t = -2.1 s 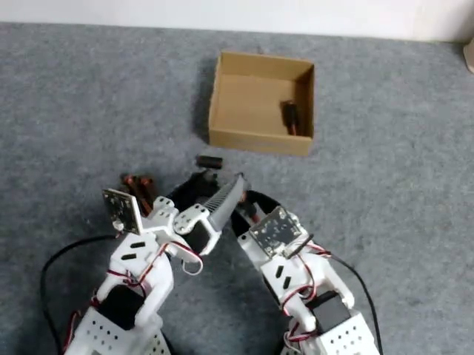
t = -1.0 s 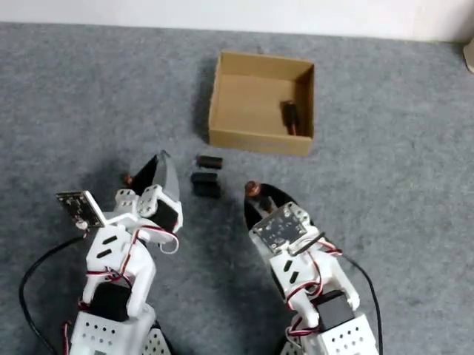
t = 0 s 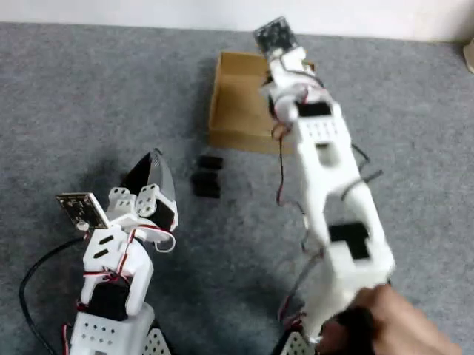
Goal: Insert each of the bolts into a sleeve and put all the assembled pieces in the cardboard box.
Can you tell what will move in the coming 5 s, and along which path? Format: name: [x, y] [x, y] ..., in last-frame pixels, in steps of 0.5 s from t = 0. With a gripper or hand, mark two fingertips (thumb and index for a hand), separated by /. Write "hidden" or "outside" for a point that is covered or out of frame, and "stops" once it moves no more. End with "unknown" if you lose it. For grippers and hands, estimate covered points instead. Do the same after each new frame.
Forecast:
left gripper: [152, 151]/[157, 149] [152, 151]/[157, 149] [152, 151]/[157, 149] [152, 163]/[159, 160] [125, 172]/[129, 170] [118, 183]/[123, 180] [125, 192]/[135, 189] [133, 197]/[150, 192] [136, 194]/[151, 188] [139, 193]/[154, 188] [144, 194]/[157, 190]
right gripper: [270, 83]/[282, 77] [273, 97]/[285, 92] [273, 99]/[293, 93] [278, 80]/[300, 72] [258, 36]/[294, 29] [251, 155]/[285, 140] [249, 210]/[280, 191] [247, 226]/[271, 207] stops
hand on the right: [318, 345]/[351, 300] [296, 329]/[337, 293] [304, 345]/[355, 317] outside outside outside outside outside outside outside outside

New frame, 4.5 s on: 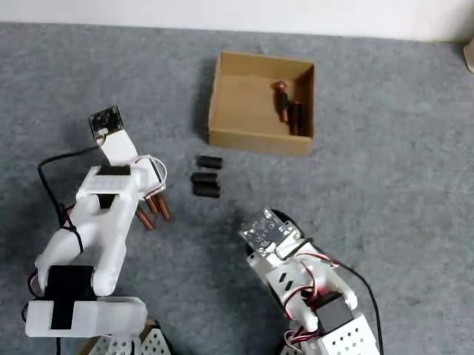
copper bolt: [156, 198] [156, 198] [156, 198] [155, 199] [154, 199] [144, 192] [137, 186] [127, 182] [119, 183] [113, 184] [113, 184]
black sleeve: [204, 178] [204, 178] [204, 178] [204, 178] [204, 178] [204, 178] [204, 178] [204, 178] [204, 178] [205, 177] [205, 168]
left gripper: [139, 193]/[154, 188] [144, 194]/[157, 190] [147, 195]/[159, 191] [147, 194]/[157, 191] [147, 194]/[156, 191] [137, 187]/[146, 184] [129, 180]/[140, 176] [118, 177]/[129, 171] [111, 178]/[121, 172] [104, 179]/[115, 173] [104, 179]/[115, 173]
right gripper: [245, 226]/[270, 209] [245, 226]/[270, 209] [245, 226]/[270, 210] [245, 226]/[270, 210] [245, 226]/[270, 210] [243, 226]/[267, 209] [235, 222]/[257, 203] [226, 215]/[247, 195] [213, 215]/[231, 194] [203, 212]/[218, 190] [199, 197]/[210, 177]

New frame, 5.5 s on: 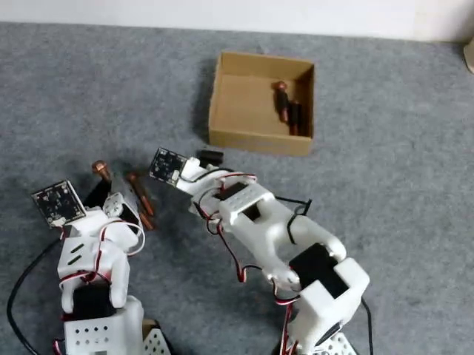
copper bolt: [113, 184] [113, 184] [131, 178] [152, 171] [173, 163] [193, 171] [207, 178] [204, 171] [207, 173] [218, 183] [234, 199]
black sleeve: hidden hidden hidden hidden [217, 214] [218, 215] [219, 216] [222, 214] [229, 210] [232, 212] [240, 209]
left gripper: [104, 179]/[115, 173] [104, 179]/[115, 173] [122, 172]/[133, 167] [144, 164]/[155, 159] [165, 156]/[178, 151] [185, 163]/[197, 159] [199, 170]/[210, 166] [196, 163]/[208, 159] [197, 165]/[210, 161] [209, 176]/[223, 172] [223, 190]/[239, 187]
right gripper: [200, 192]/[210, 175] [201, 192]/[210, 179] [202, 198]/[212, 185] [203, 206]/[214, 192] [204, 214]/[217, 199] [206, 217]/[218, 202] [208, 219]/[220, 203] [210, 217]/[223, 200] [215, 213]/[229, 197] [219, 214]/[233, 198] [229, 207]/[242, 194]

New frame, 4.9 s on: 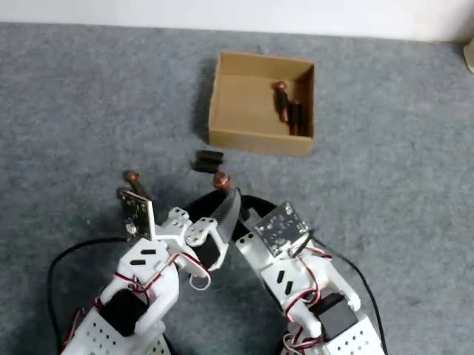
copper bolt: [233, 198] [238, 201] [244, 203] [246, 204] [246, 204] [249, 201] [252, 198] [261, 158] [271, 100] hidden hidden
black sleeve: [239, 209] [242, 207] [244, 205] [245, 204] [245, 204] [248, 202] [252, 200] [261, 160] [272, 102] hidden hidden
left gripper: [224, 190]/[238, 187] [222, 189]/[243, 187] [219, 187]/[249, 187] [219, 189]/[252, 190] [220, 192]/[254, 194] [193, 184]/[218, 184] [159, 173]/[173, 170] [135, 167]/[142, 163] [129, 168]/[136, 164] stops
right gripper: [229, 207]/[241, 195] [231, 205]/[245, 192] [234, 202]/[249, 190] [235, 201]/[250, 189] [235, 201]/[250, 189] [236, 198]/[252, 187] [239, 195]/[255, 183] [248, 155]/[264, 144] [264, 99]/[279, 91] [268, 103]/[282, 97] [261, 106]/[279, 98]
hand on the right: outside outside outside outside outside outside outside outside outside [286, 339]/[321, 300] [277, 348]/[313, 311]

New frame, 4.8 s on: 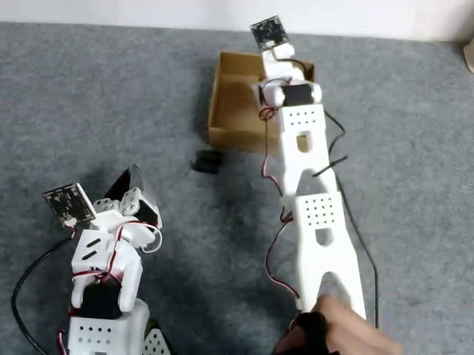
left gripper: [129, 168]/[136, 164] [129, 168]/[136, 165] [126, 171]/[134, 168] [110, 180]/[124, 177] [96, 191]/[115, 187] [104, 194]/[123, 189] [104, 194]/[122, 190] [102, 195]/[120, 190] [97, 195]/[116, 191] stops
right gripper: [263, 109]/[278, 102] [258, 101]/[279, 93] [250, 78]/[276, 69] [223, 82]/[252, 69] [203, 156]/[233, 136] [214, 207]/[240, 184] [201, 204]/[219, 182] [196, 185]/[209, 165] [196, 176]/[209, 156] [197, 171]/[209, 153] [200, 170]/[209, 157]

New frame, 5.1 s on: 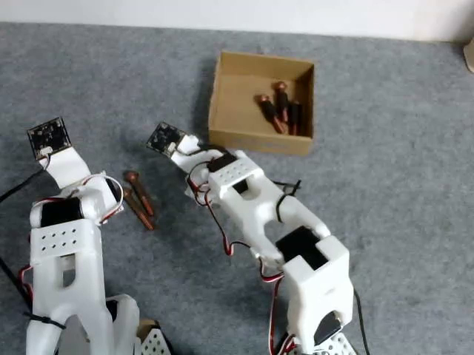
copper bolt: [139, 193] [139, 193] [139, 193] [139, 193] [139, 193] [140, 193] [141, 193] [146, 185] [149, 171] [156, 165] [178, 171]
left gripper: [94, 196]/[113, 192] [95, 196]/[114, 191] [97, 195]/[115, 191] [106, 193]/[124, 188] [117, 190]/[135, 185] [127, 188]/[143, 182] [132, 187]/[143, 182] [139, 178]/[149, 175] [143, 162]/[153, 159] [148, 153]/[161, 149] [169, 159]/[182, 155]
right gripper: [201, 169]/[209, 158] [202, 170]/[210, 159] [203, 171]/[212, 160] [216, 188]/[226, 177] [233, 209]/[245, 199] [246, 227]/[259, 216] [246, 228]/[260, 218] [246, 228]/[260, 217] [237, 220]/[250, 208] [222, 210]/[236, 194] [220, 210]/[234, 194]

